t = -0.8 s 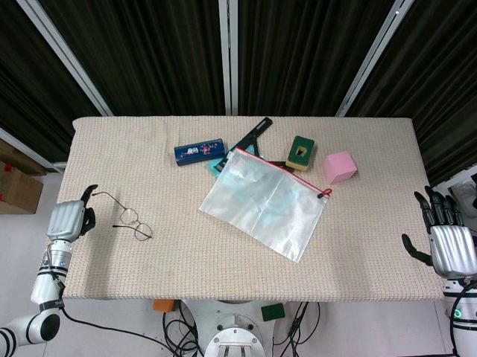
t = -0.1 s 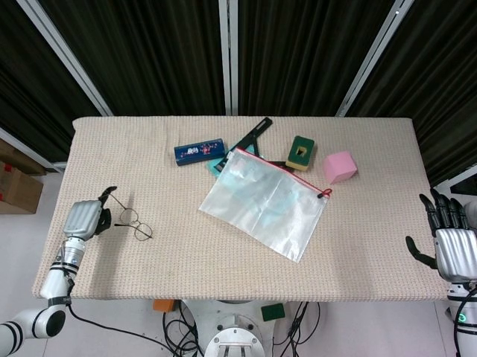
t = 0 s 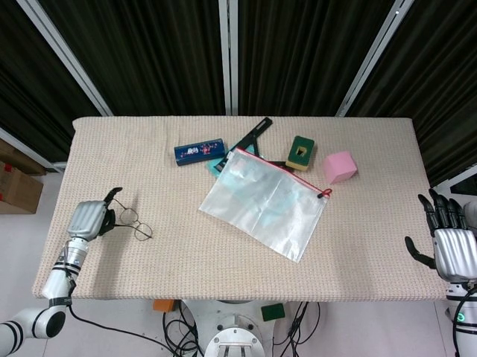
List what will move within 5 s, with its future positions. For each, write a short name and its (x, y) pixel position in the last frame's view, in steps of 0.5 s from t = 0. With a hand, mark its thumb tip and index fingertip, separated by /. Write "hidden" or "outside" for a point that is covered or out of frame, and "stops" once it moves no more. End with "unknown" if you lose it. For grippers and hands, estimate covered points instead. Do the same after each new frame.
left robot hand: (110, 212)/(121, 188) (113, 224)/(127, 202) (90, 211)/(99, 180) (119, 242)/(139, 215) (113, 237)/(130, 211) (107, 232)/(122, 209) (106, 227)/(122, 207) (102, 230)/(119, 206) (100, 236)/(117, 212) (102, 238)/(119, 214) (104, 239)/(121, 216)

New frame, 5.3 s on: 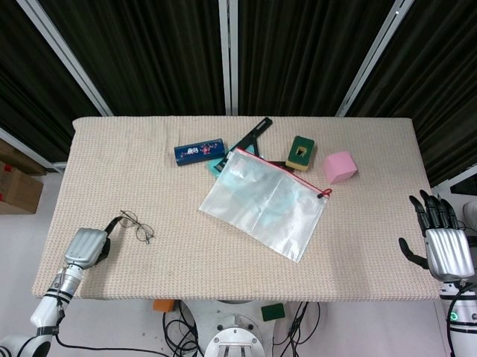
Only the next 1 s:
left robot hand: (106, 239)/(121, 217) (103, 235)/(118, 211) (90, 241)/(83, 204)
right robot hand: (401, 238)/(411, 196) (402, 239)/(412, 196) (409, 249)/(417, 206)

